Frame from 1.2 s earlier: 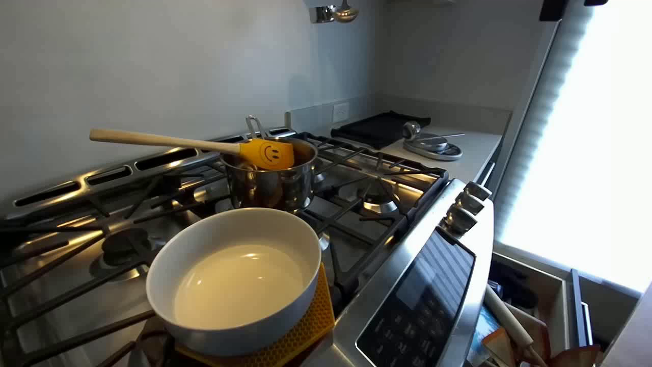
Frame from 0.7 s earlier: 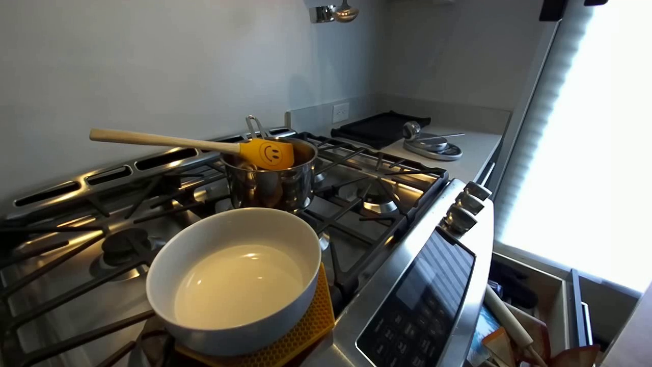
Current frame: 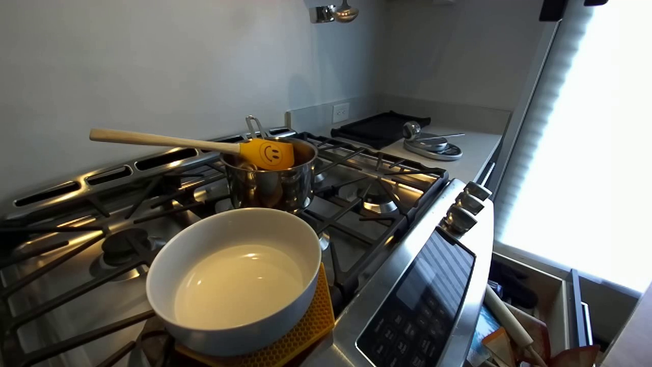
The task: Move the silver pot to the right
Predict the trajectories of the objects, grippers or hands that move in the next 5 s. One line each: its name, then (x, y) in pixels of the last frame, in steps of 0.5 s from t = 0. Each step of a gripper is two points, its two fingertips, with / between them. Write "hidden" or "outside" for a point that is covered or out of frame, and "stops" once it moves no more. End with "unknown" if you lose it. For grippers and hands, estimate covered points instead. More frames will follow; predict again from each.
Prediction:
silver pot: (269, 172) (269, 172) (269, 172) (269, 172) (269, 172) (269, 172) (269, 172) (271, 171) (279, 167) (286, 163) (327, 152)
yellow spatula with wooden handle: (212, 148) (212, 148) (212, 148) (212, 148) (212, 148) (212, 148) (211, 148) (212, 147) (222, 144) (233, 141) (280, 127)
gripper: (591, 6)/(551, 22) (591, 6)/(551, 22) (582, 12)/(540, 27) (480, 64)/(441, 72) (450, 81)/(413, 87) (384, 117)/(349, 123) (334, 137)/(299, 144) (321, 164)/(299, 170) (318, 171)/(313, 172) (319, 164)/(317, 164) (362, 143)/(360, 144)

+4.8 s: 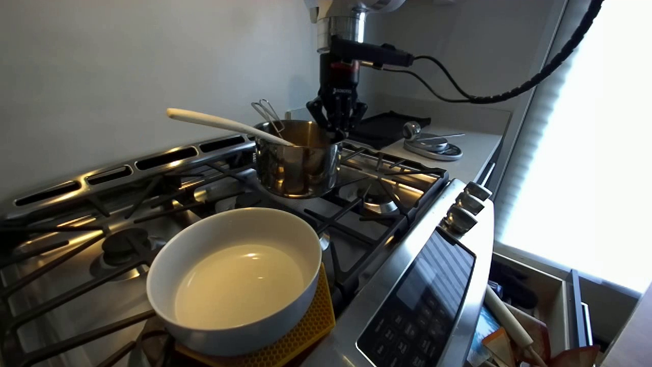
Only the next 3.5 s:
silver pot: (297, 157) (370, 145) (415, 139) (409, 144) (400, 146) (391, 151) stops
yellow spatula with wooden handle: (249, 134) (325, 119) (379, 118) (376, 129) (370, 132) (362, 136) stops
gripper: (338, 151)/(336, 151) (409, 136)/(408, 137) (451, 130)/(449, 130) (446, 137)/(444, 137) (436, 140)/(434, 141) (427, 140)/(416, 140) (450, 119)/(420, 121) (505, 62)/(477, 79)

